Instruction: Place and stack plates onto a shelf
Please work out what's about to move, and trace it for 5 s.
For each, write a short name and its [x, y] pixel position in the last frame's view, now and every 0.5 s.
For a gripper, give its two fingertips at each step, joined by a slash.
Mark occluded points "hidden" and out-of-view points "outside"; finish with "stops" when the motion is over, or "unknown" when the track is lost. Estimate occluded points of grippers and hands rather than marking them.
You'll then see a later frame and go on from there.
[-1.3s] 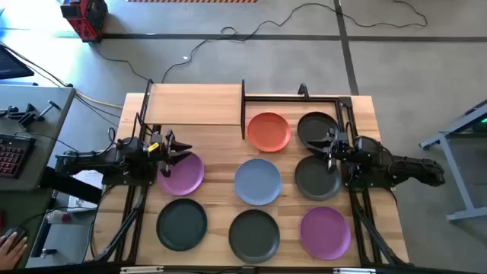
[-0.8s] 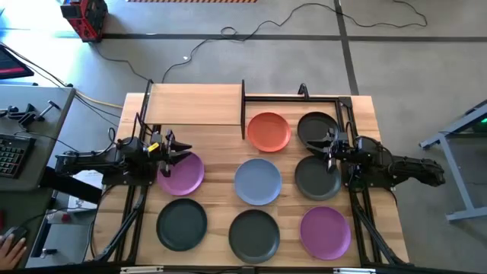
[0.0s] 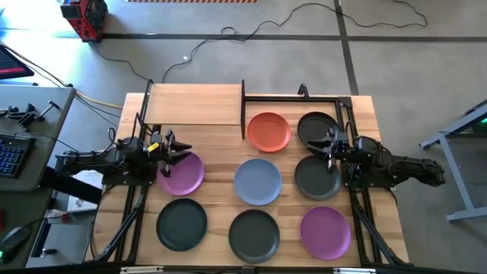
robot's left gripper: [192, 148]/[192, 153] [192, 148]/[192, 153] [192, 148]/[192, 153] [191, 141]/[190, 145] [187, 134]/[187, 137] [184, 129]/[183, 131] [173, 118]/[171, 121] [157, 103]/[157, 107] [147, 94]/[148, 100] [175, 99]/[178, 104] [189, 112]/[191, 117]
robot's right gripper: [307, 147]/[307, 143] [307, 147]/[307, 143] [307, 147]/[307, 143] [307, 147]/[307, 143] [307, 147]/[307, 143] [309, 145]/[308, 141] [325, 123]/[324, 120] [344, 107]/[344, 103] [328, 98]/[329, 94] [310, 104]/[314, 101] [303, 126]/[308, 123]

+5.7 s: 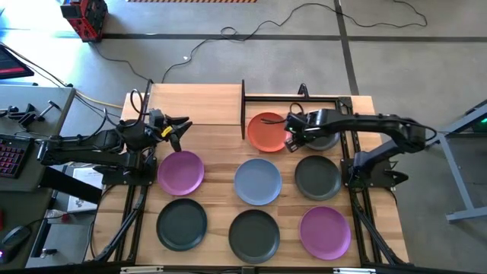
black plate: [318, 131] [318, 131] [318, 131] [318, 131] [318, 131] [319, 131] [322, 134] [319, 133] [318, 131] [311, 119] [297, 106]
robot's right gripper: [297, 140]/[302, 137] [299, 142]/[303, 139] [298, 145]/[302, 141] [299, 145]/[303, 142] [300, 145]/[304, 143] [303, 143]/[303, 143] [305, 146]/[305, 146] [304, 144]/[304, 144] [303, 140]/[303, 140] [301, 132]/[301, 132] [289, 121]/[289, 121]

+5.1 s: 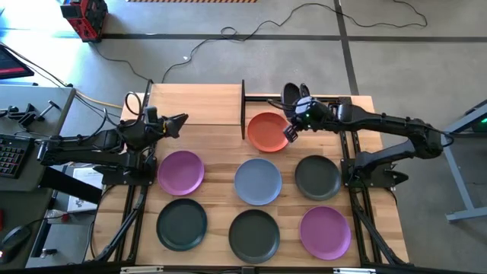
black plate: [294, 104] [282, 88] [269, 83] [253, 94] [241, 106] [241, 120] [240, 124] [242, 124] [242, 123] [243, 120] [242, 119]
robot's left gripper: [186, 114]/[188, 115] [185, 111]/[187, 111] [176, 101]/[177, 101] [183, 102]/[186, 102] [198, 116]/[201, 116] [206, 114]/[209, 113] [213, 122]/[217, 122] [216, 124]/[220, 124] [220, 124]/[221, 124] stops
robot's right gripper: [287, 118]/[287, 118] [280, 102]/[280, 102] [266, 101]/[266, 101] [253, 112]/[253, 112] [250, 130]/[250, 130] [252, 143]/[252, 143] [252, 144]/[252, 144] [253, 144]/[253, 144] [253, 145]/[253, 145] [253, 143]/[253, 143] [253, 142]/[253, 140]

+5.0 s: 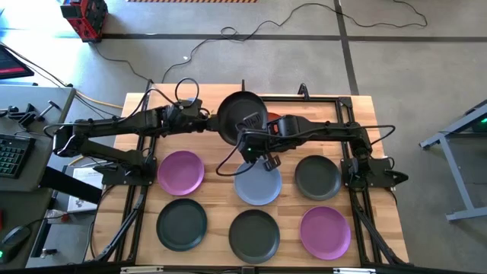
black plate: [242, 119] [238, 121] [218, 99] [198, 91] [186, 91] [182, 95] [177, 94] [177, 96] [177, 98] stops
robot's left gripper: [220, 121]/[220, 121] [215, 117]/[216, 117] [195, 100]/[195, 100] [176, 96]/[176, 96] [162, 92]/[162, 92] [158, 97]/[158, 97] [153, 97]/[153, 97] [154, 98]/[154, 98] [154, 102]/[155, 102] stops
robot's right gripper: [253, 142]/[253, 140] [258, 140]/[255, 131] [259, 136]/[256, 128] [259, 134]/[257, 125] [259, 130]/[258, 122] stops

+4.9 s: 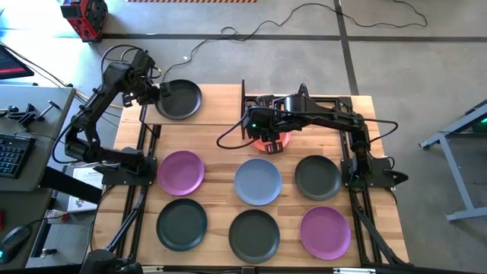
robot's left gripper: [155, 103]/[157, 103] [154, 104]/[156, 103] [151, 115]/[153, 115] [175, 111]/[177, 111] [183, 106]/[185, 106] [179, 105]/[181, 105] [181, 106]/[183, 106] [177, 107]/[179, 107] [172, 108]/[174, 108] [174, 105]/[176, 105] [188, 116]/[190, 116]

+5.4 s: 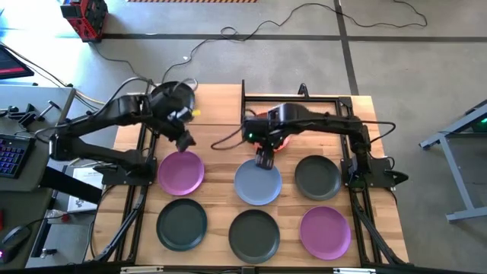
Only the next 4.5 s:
blue plate: [258, 182] [258, 182] [258, 182] [258, 182] [258, 182] [258, 182] [256, 183] [257, 182] [258, 180] [252, 167]
robot's left gripper: [195, 144]/[195, 145] [192, 163]/[193, 165] [192, 168]/[193, 170] [192, 170]/[193, 172] [193, 171]/[194, 173] [194, 169]/[194, 171] [195, 164]/[196, 166] [195, 164]/[195, 166] [195, 163]/[196, 165] [195, 159]/[197, 164]
robot's right gripper: [262, 156]/[264, 148] [273, 182]/[278, 175] [278, 186]/[284, 181] [274, 179]/[280, 175] [275, 171]/[281, 167] [276, 173]/[281, 169] [275, 171]/[276, 171] [275, 173]/[275, 173] [272, 164]/[272, 164] [269, 150]/[269, 150]

